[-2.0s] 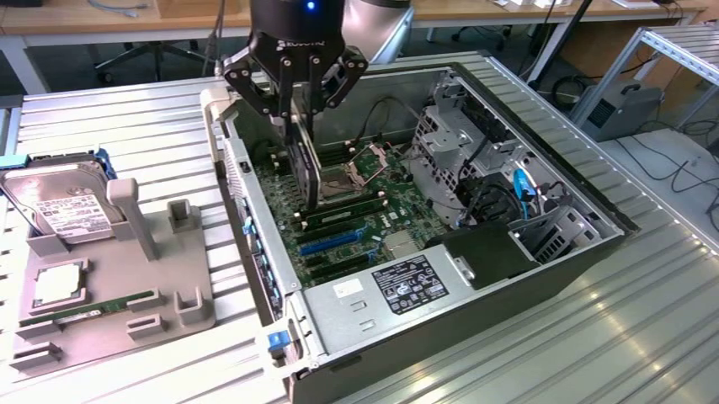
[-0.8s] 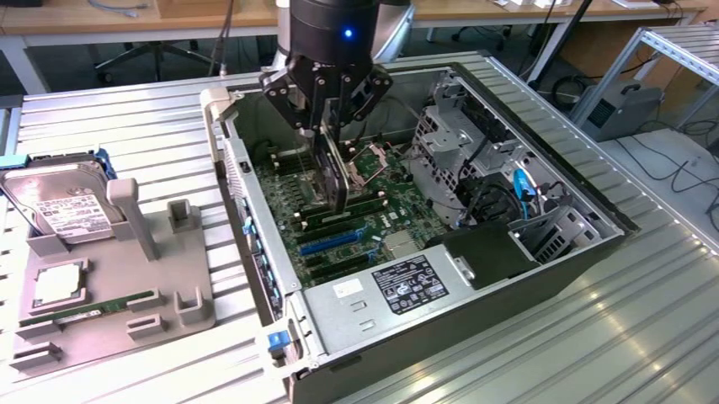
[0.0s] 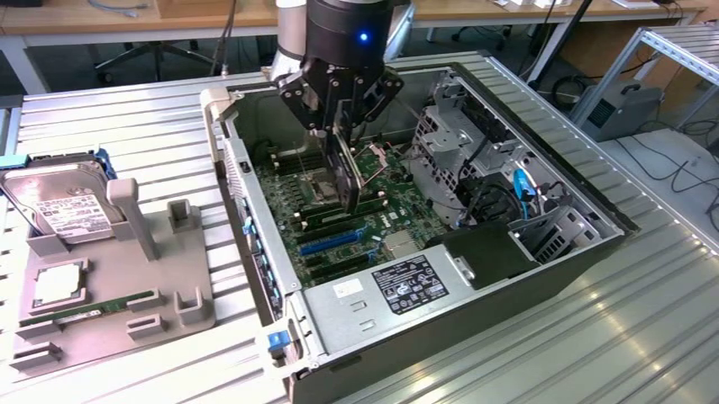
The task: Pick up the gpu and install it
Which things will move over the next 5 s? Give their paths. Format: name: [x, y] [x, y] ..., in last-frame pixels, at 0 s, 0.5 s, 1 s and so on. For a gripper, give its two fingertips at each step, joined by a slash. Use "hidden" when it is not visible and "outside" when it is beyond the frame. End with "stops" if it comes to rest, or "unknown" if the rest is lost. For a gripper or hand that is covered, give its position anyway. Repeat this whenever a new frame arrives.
graphics card: [340, 160] [349, 161] [357, 162] [363, 163] [366, 164] [368, 165] [370, 168] [370, 169] [372, 170] stops
gripper: [345, 148]/[331, 150] [353, 148]/[340, 150] [359, 149]/[347, 151] [364, 150]/[351, 152] [368, 152]/[355, 154] [370, 154]/[358, 156] [370, 157]/[358, 159] [371, 159]/[358, 161] [373, 161]/[361, 163] [377, 161]/[365, 163] [380, 162]/[368, 164]

